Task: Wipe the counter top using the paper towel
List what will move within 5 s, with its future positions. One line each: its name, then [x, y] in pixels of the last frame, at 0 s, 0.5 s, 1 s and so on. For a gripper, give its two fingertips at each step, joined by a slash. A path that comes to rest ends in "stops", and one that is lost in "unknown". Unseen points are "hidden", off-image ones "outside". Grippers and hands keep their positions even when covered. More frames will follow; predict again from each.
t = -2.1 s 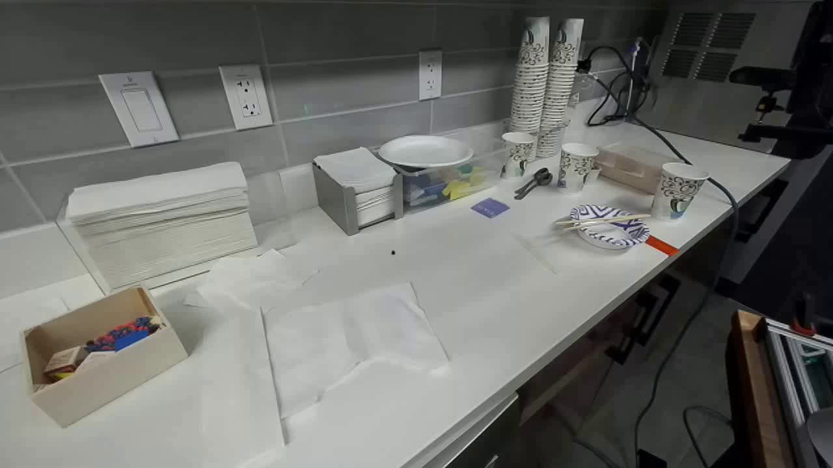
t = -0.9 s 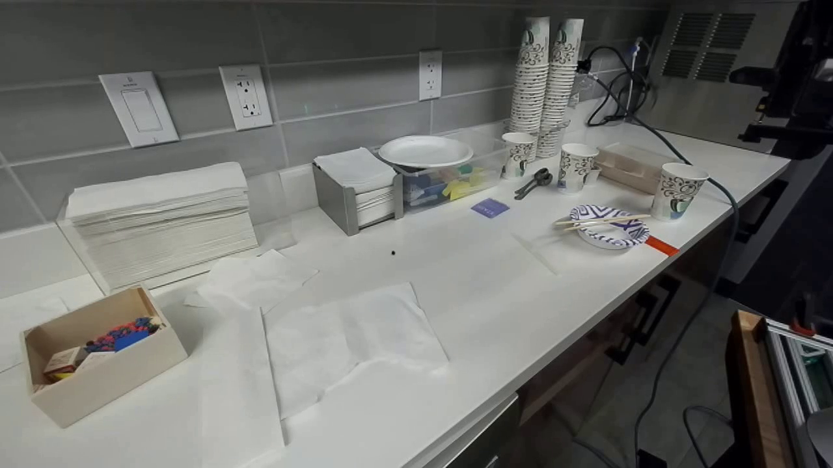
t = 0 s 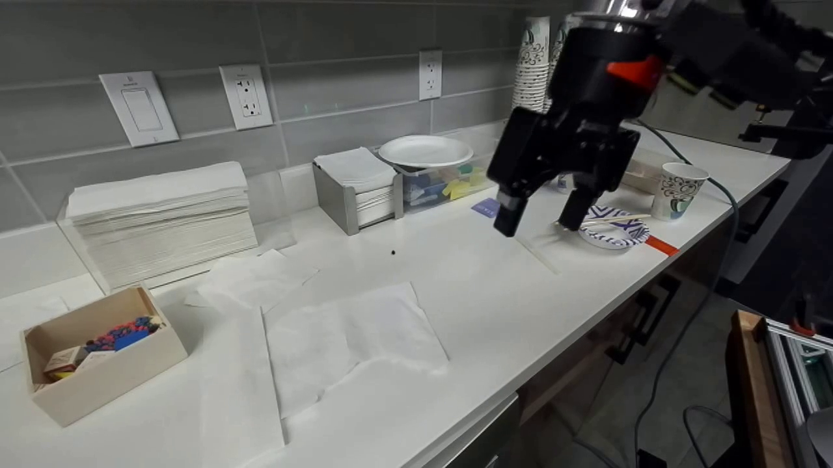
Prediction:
white paper towel: [351, 343] [351, 343] [351, 343] [351, 343] [351, 343] [351, 343] [346, 343] [341, 326] [336, 276] [343, 261] [346, 264]
folded white paper towel: [242, 387] [242, 387] [242, 387] [242, 387] [242, 387] [242, 387] [247, 386] [262, 379] [288, 351] stops
gripper: [566, 226]/[509, 232] [500, 258]/[434, 269] [489, 262]/[424, 274] [463, 266]/[401, 284] [403, 284]/[344, 304] [369, 306]/[316, 327] [348, 319]/[328, 327] [333, 301]/[333, 301] [340, 229]/[340, 229] [346, 209]/[345, 209] [351, 212]/[351, 212]

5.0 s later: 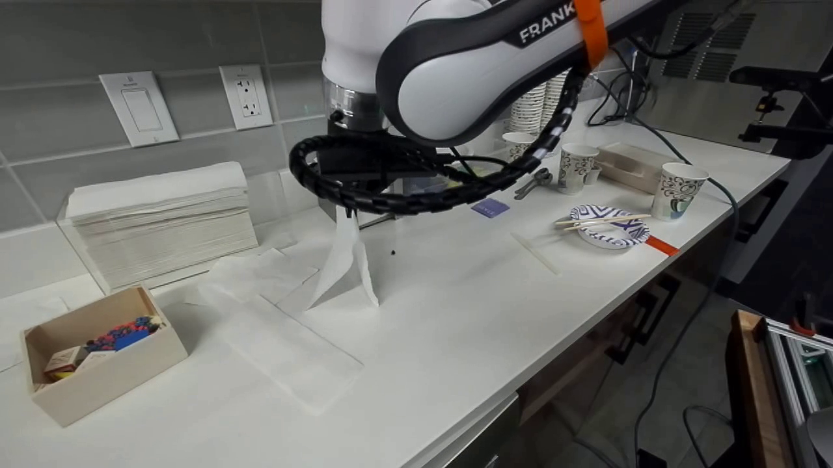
white paper towel: [346, 264] [347, 270] [354, 274] [358, 274] [379, 264] [395, 255] [409, 245] [437, 231] [452, 229] [467, 226] [500, 217]
small dark crumb: [393, 252] hidden [393, 252] [393, 252] hidden hidden hidden hidden hidden [416, 238] [416, 238]
gripper: [351, 212]/[351, 212] [365, 232]/[365, 232] [378, 247]/[378, 247] [378, 258]/[377, 258] [402, 246]/[402, 246] [415, 239]/[415, 239] [425, 231]/[425, 232] [454, 221]/[454, 222] [488, 211]/[488, 211] [483, 201]/[483, 201] [506, 187]/[506, 187]

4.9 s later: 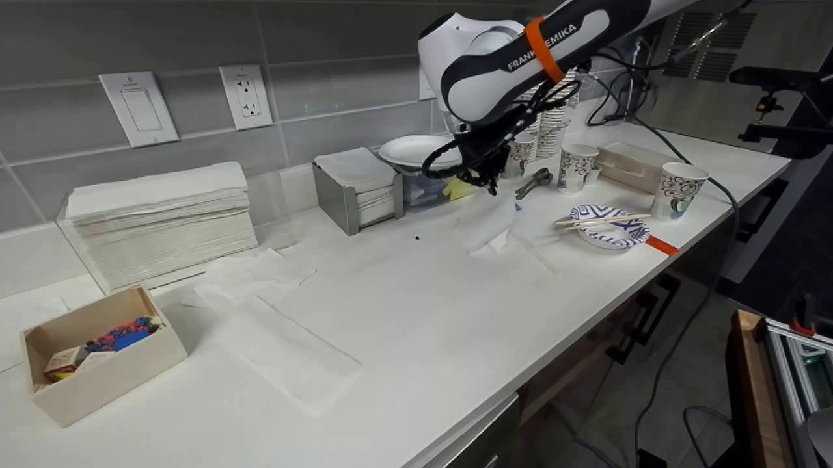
white paper towel: [489, 222] [526, 205] [527, 204] [527, 208] [506, 222] [465, 249] [438, 252] [425, 251] [407, 256] [383, 254] [376, 249]
small dark crumb: [416, 238] [416, 238] [416, 238] [416, 238] [416, 238] [416, 238] [403, 233] [393, 231] hidden hidden hidden
gripper: [495, 191]/[495, 192] [530, 170]/[529, 171] [530, 172]/[530, 172] [532, 176]/[531, 176] [506, 192]/[505, 192] [470, 219]/[470, 219] [447, 231]/[447, 231] [436, 232]/[435, 232] [424, 236]/[424, 237] [398, 234]/[397, 234] [390, 234]/[390, 234]

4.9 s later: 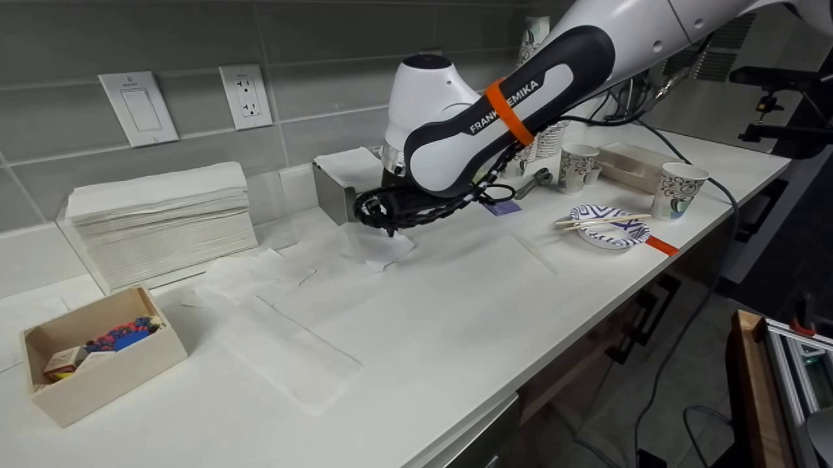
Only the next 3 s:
white paper towel: [376, 244] [375, 263] [413, 272] [418, 255] [382, 269] [349, 306] [361, 311]
gripper: [392, 233]/[392, 233] [392, 242]/[392, 242] [425, 240]/[425, 240] [416, 207]/[415, 207] [368, 227]/[367, 227] [352, 267]/[343, 271] [413, 192]/[382, 206]

